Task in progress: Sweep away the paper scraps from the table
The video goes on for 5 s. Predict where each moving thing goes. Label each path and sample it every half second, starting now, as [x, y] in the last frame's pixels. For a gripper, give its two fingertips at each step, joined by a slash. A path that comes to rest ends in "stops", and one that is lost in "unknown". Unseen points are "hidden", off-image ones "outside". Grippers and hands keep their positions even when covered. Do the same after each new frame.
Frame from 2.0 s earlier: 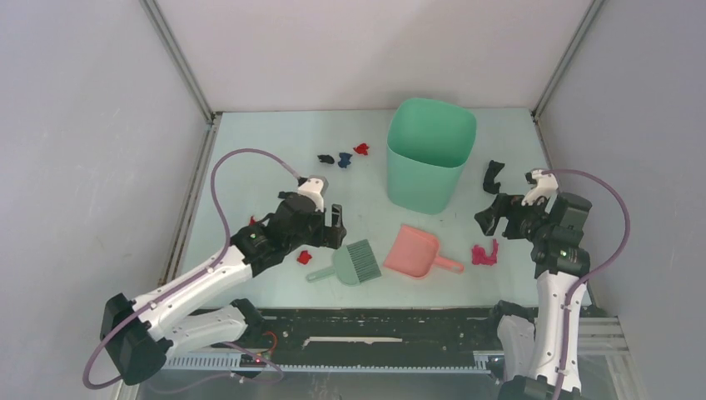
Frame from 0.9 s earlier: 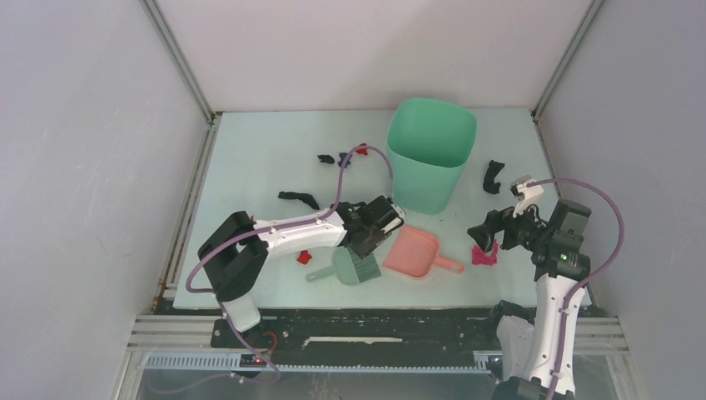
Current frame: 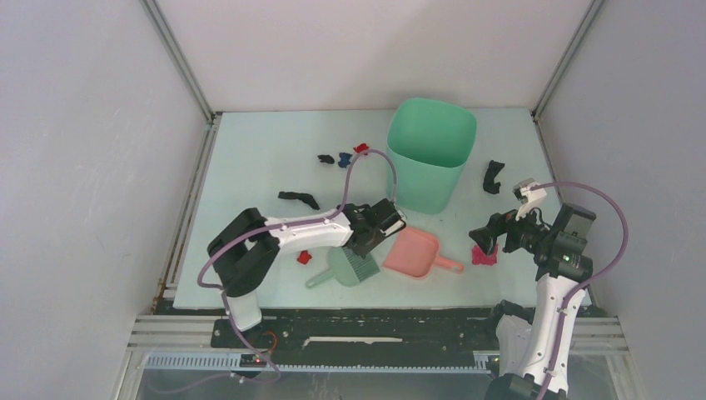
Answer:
green hand brush: [347, 266] [343, 240] [360, 231] [378, 240] [392, 236] [397, 233] [401, 256] [405, 258] [409, 240] [410, 206] [402, 215]
robot's left gripper: [358, 247]/[358, 247] [352, 224]/[352, 224] [359, 223]/[359, 223] [379, 229]/[379, 229] [389, 221]/[389, 221] [381, 209]/[392, 225] [366, 230]/[378, 255] [384, 256]/[387, 263] [391, 249]/[391, 249] [401, 221]/[401, 221] [389, 217]/[399, 230]
robot's right gripper: [471, 231]/[496, 220] [471, 233]/[495, 221] [458, 247]/[474, 225] [426, 263]/[432, 234] [411, 250]/[413, 227] [414, 244]/[414, 244] [421, 267]/[421, 267] [421, 267]/[421, 267] [429, 259]/[432, 237] [431, 258]/[427, 244] [429, 251]/[429, 251]

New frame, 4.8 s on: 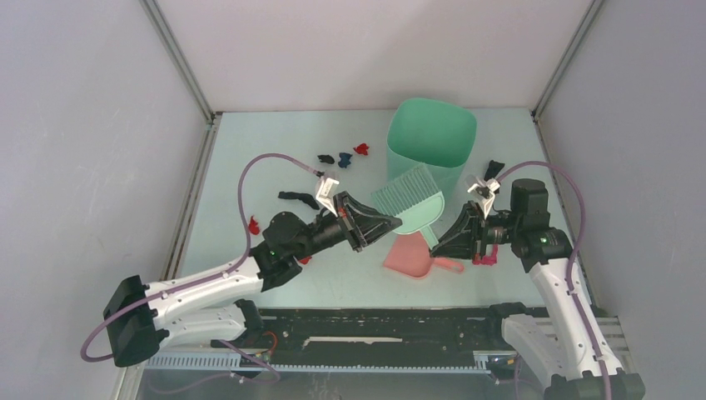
green hand brush: [410, 203] [389, 233] [382, 252] [381, 260] [378, 267] [386, 270] [394, 266] stops
robot's left gripper: [400, 218]/[400, 218] [349, 205]/[367, 231] [381, 210]/[391, 238] [396, 240]/[398, 254] [396, 262]/[397, 262] [396, 262]/[396, 262] [402, 254]/[403, 255] [400, 250]/[400, 250] [401, 251]/[401, 251] [401, 251]/[402, 251] [402, 257]/[402, 257]
robot's right gripper: [429, 250]/[429, 250] [420, 271]/[420, 271] [419, 280]/[419, 280] [421, 284]/[421, 284] [423, 284]/[422, 274] [427, 272]/[426, 250] [427, 267]/[425, 253] [428, 262]/[427, 255] stops

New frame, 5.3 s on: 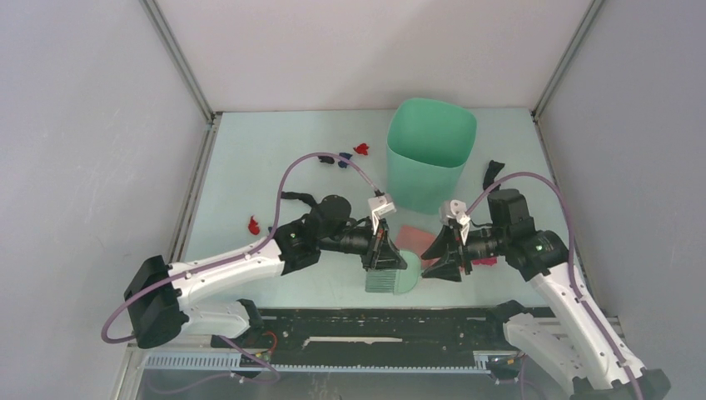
green hand brush: [396, 273] [394, 282] [398, 281] [400, 277] [411, 255] [420, 235] [419, 232] [406, 262] [404, 276] [411, 267] [416, 249]
robot's left gripper: [406, 264]/[406, 264] [404, 273]/[404, 274] [406, 276]/[406, 276] [414, 267]/[414, 268] [409, 239]/[418, 259] [423, 213]/[433, 227] [435, 222]/[435, 222] [421, 285]/[421, 285] [430, 274]/[430, 274] [437, 271]/[437, 271] [418, 228]/[428, 254]
robot's right gripper: [421, 272]/[421, 257] [414, 261]/[413, 254] [419, 261]/[416, 245] [415, 265]/[414, 261] [426, 251]/[426, 251] [431, 234]/[431, 234] [432, 226]/[432, 226] [432, 260]/[432, 240] [439, 283]/[439, 263] [437, 279]/[435, 271] [441, 251]/[441, 251]

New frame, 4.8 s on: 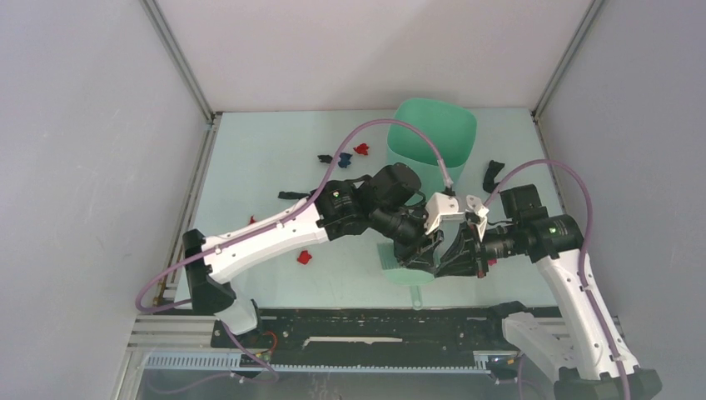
green hand brush: [409, 265] [425, 225] [438, 207] [439, 210] [438, 234] [440, 264] [437, 265] [440, 238] [439, 234] stops
robot's left gripper: [433, 257]/[435, 270] [395, 206]/[409, 227] [412, 225]/[423, 239] [432, 247]/[432, 248] [420, 269]/[420, 269] [404, 288]/[404, 288] [401, 283]/[401, 283] [380, 233]/[394, 252] [390, 234]/[397, 244] [395, 240]/[397, 245] [399, 244]/[399, 244]
robot's right gripper: [434, 268]/[434, 268] [448, 231]/[448, 231] [458, 220]/[458, 220] [460, 220]/[460, 220] [459, 229]/[466, 210] [446, 257]/[448, 233] [440, 259]/[440, 259] [447, 231]/[447, 231] [447, 227]/[447, 227] stops

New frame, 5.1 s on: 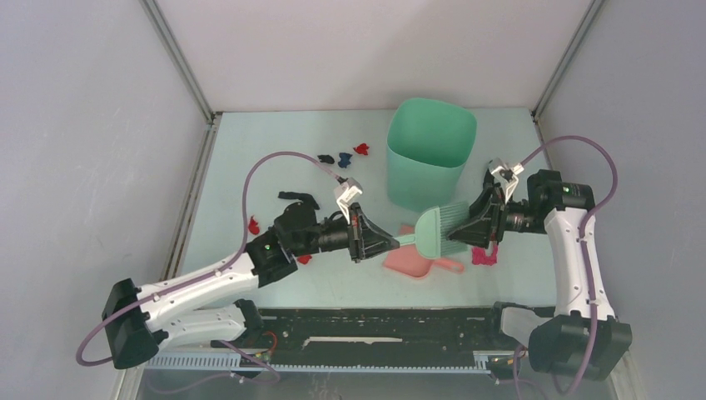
green hand brush: [438, 232] [384, 232] [373, 240] [374, 238] [375, 237] [375, 234] [400, 227] [449, 231] [486, 244] [489, 256] [432, 249]
pink dustpan: [417, 252] [417, 252] [417, 252] [417, 252] [419, 252] [427, 244] [444, 188] [464, 144] [482, 128] [490, 121] [490, 121]
robot's left gripper: [398, 242]/[399, 242] [366, 236]/[366, 236] [355, 244]/[355, 244] [356, 243]/[356, 243] [357, 242]/[358, 242] [357, 237]/[357, 238] [370, 234]/[370, 234] [463, 241]/[463, 241] [499, 243]/[499, 243] [466, 260]/[467, 260] [388, 252]/[389, 252]
robot's right gripper: [447, 234]/[447, 224] [456, 281]/[462, 257] [453, 279]/[457, 254] [452, 277]/[456, 257] [450, 270]/[451, 263] [468, 267]/[470, 259] [476, 219]/[480, 212] [487, 179]/[494, 175] stops

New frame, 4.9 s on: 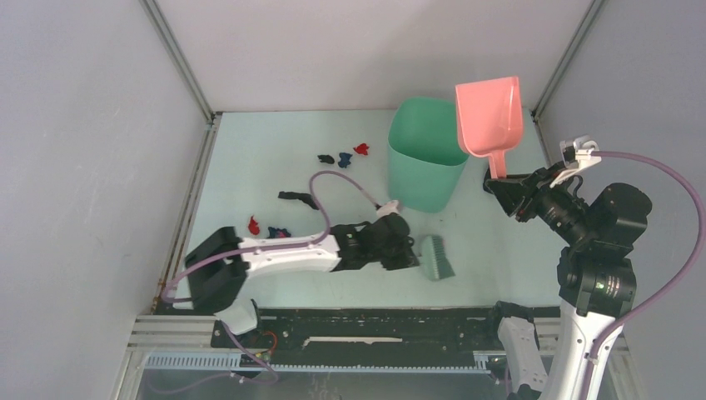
green hand brush: [432, 257] [441, 228] [505, 211] [515, 180] hidden [506, 183] hidden [528, 173] [509, 172] [496, 179] [477, 201]
pink dustpan: [490, 122] [492, 119] [499, 113] [495, 113] [492, 115] [487, 117] [487, 116] [497, 108] stops
curved black paper scrap: [493, 177] [493, 177] [493, 177] [493, 177] [493, 177] hidden hidden [503, 216] [501, 214] [495, 217] [472, 227]
robot's left gripper: [416, 262]/[417, 262] [421, 239]/[422, 239] [493, 223]/[493, 223] [498, 200]/[499, 200] [474, 182]/[475, 183] [479, 200]/[479, 201] [484, 217]/[484, 217] [514, 199]/[515, 199] [495, 199]/[496, 199] [490, 208]/[491, 208] [455, 230]/[455, 230]

